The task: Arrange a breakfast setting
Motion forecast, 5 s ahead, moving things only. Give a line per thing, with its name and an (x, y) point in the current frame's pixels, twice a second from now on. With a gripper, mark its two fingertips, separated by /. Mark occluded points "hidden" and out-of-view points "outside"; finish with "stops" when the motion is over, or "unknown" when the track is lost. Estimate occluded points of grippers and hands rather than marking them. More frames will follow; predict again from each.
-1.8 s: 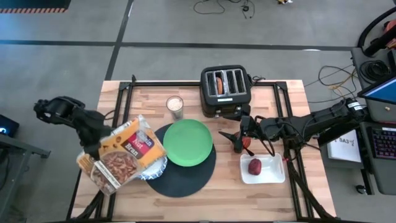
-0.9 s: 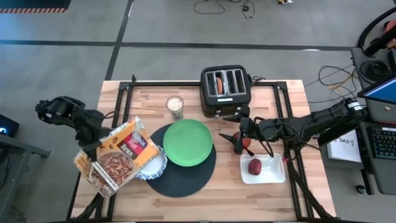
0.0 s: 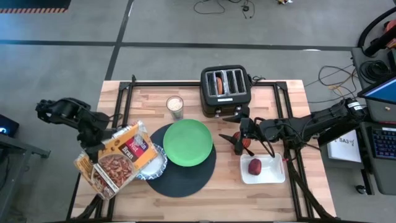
orange cereal box: (116, 160) (114, 164) (112, 167) stops

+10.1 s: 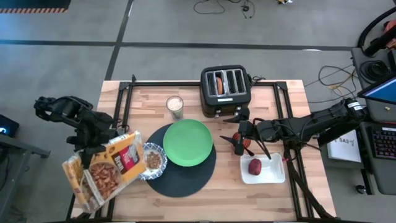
orange cereal box: (105, 171) (105, 170) (106, 170) (107, 169) (108, 168) (109, 167) stops
robot's left gripper: (85, 168)/(85, 168) (87, 167)/(87, 167) (88, 166)/(88, 166) (88, 167)/(88, 167) (90, 165)/(90, 165) (91, 165)/(91, 165) stops

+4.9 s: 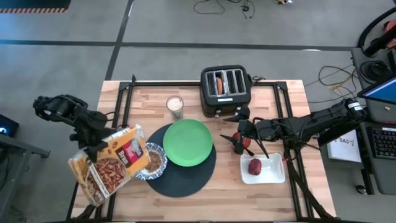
orange cereal box: (110, 165) (112, 163) (114, 160) (112, 162) (110, 164) (108, 165) (108, 165) (108, 165) (110, 165) (112, 166) (119, 160)

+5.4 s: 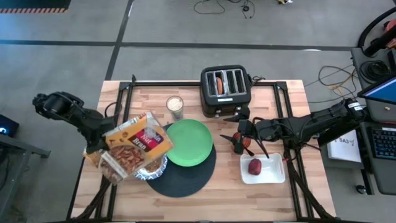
orange cereal box: (128, 147) (164, 128) (186, 127) (193, 131) (187, 122) (177, 107) (167, 91) (156, 88) (148, 86) stops
robot's left gripper: (109, 149)/(109, 149) (141, 123)/(141, 123) (167, 131)/(167, 131) (175, 134)/(175, 135) (176, 126)/(177, 134) (178, 124)/(178, 124) (155, 101)/(155, 101) (136, 90)/(136, 90) (141, 95)/(141, 95) (141, 96)/(141, 96) (144, 98)/(144, 98)
robot's right gripper: (220, 135)/(223, 121) (211, 135)/(214, 121) (202, 131)/(205, 117) (206, 126)/(206, 125) (206, 126)/(206, 126) (206, 124)/(207, 120) (211, 120)/(215, 111) (209, 120)/(213, 110) (209, 120)/(213, 111) (221, 126)/(225, 120) (244, 139)/(244, 139)

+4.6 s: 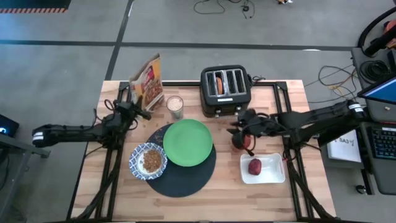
robot's left gripper: (142, 96)/(142, 96) (144, 99)/(144, 99) (144, 101)/(147, 102) (136, 102)/(144, 105) (137, 102)/(145, 106) (133, 100)/(141, 105) (133, 100)/(140, 105) stops
robot's right gripper: (226, 130)/(229, 125) (244, 140)/(244, 140) (244, 140)/(244, 140) (244, 138)/(244, 138) (241, 135)/(241, 135) (236, 102)/(236, 102) (219, 84)/(225, 80) (218, 81)/(225, 78) (218, 82)/(220, 81) (219, 81)/(220, 80) (221, 78)/(221, 77)

